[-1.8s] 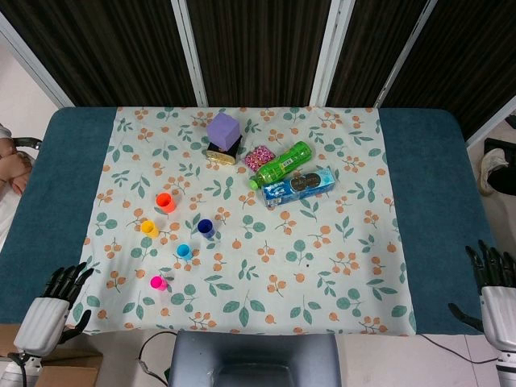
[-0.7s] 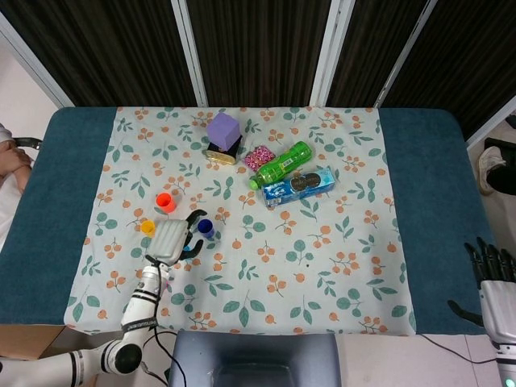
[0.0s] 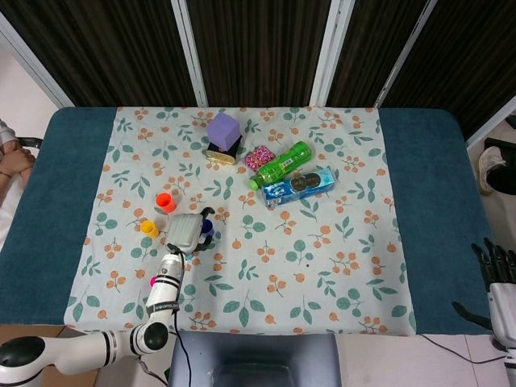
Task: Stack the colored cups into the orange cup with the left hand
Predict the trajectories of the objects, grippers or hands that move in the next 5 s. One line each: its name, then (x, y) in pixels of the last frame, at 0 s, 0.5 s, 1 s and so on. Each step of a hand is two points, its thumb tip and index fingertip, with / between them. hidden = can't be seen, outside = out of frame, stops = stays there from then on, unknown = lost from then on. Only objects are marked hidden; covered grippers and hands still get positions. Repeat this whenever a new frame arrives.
dark blue cup: (206, 229) (205, 227) (182, 198) (162, 198) (164, 198) (164, 202) stops
yellow cup: (150, 229) (150, 229) (150, 229) (150, 229) (150, 229) (150, 229) (150, 229) (149, 229) (155, 218) (167, 198) (161, 202)
left robot hand: (210, 236)/(214, 213) (206, 234)/(208, 219) (184, 205)/(185, 189) (163, 205)/(164, 189) (165, 206)/(165, 181) (160, 226)/(162, 197) (155, 239)/(157, 212) (150, 238)/(153, 221) (157, 226)/(158, 211) (169, 206)/(170, 191) (163, 210)/(164, 195)

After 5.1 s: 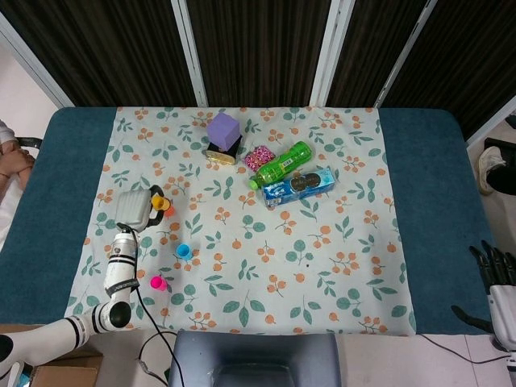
light blue cup: (185, 252) (185, 252) (185, 252) (185, 252) (185, 251) (173, 218) (157, 198) (161, 201) stops
left robot hand: (162, 210)/(163, 196) (173, 217)/(173, 178) (185, 271)/(193, 234) (185, 260)/(190, 240) (185, 257)/(189, 243) (174, 225)/(176, 210) (159, 205)/(160, 191) (163, 207)/(163, 193) (166, 212)/(163, 179) (159, 262)/(162, 221) (157, 297)/(164, 260)
right robot hand: (451, 306)/(470, 247) (451, 306)/(469, 247) (447, 309)/(463, 250) (449, 308)/(466, 248) (449, 307)/(467, 248) (450, 307)/(468, 248) (452, 306)/(470, 246) (452, 306)/(470, 247) (451, 306)/(470, 247) (447, 309)/(463, 249) (444, 310)/(459, 251)

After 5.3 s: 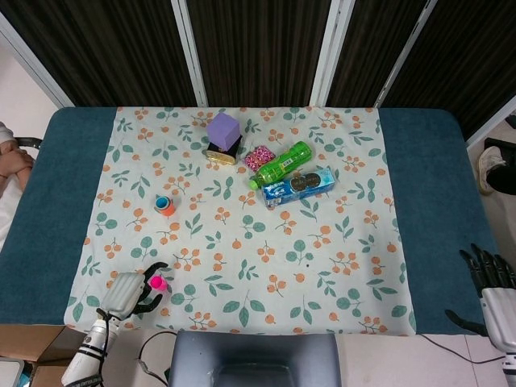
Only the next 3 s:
pink cup: (159, 284) (159, 283) (158, 265) (156, 207) (161, 198) (162, 202) (163, 203)
left robot hand: (160, 294)/(168, 265) (159, 289)/(163, 274) (159, 271)/(162, 258) (159, 214)/(158, 200) (164, 204)/(163, 191) (163, 208)/(162, 185) (162, 210)/(157, 172)

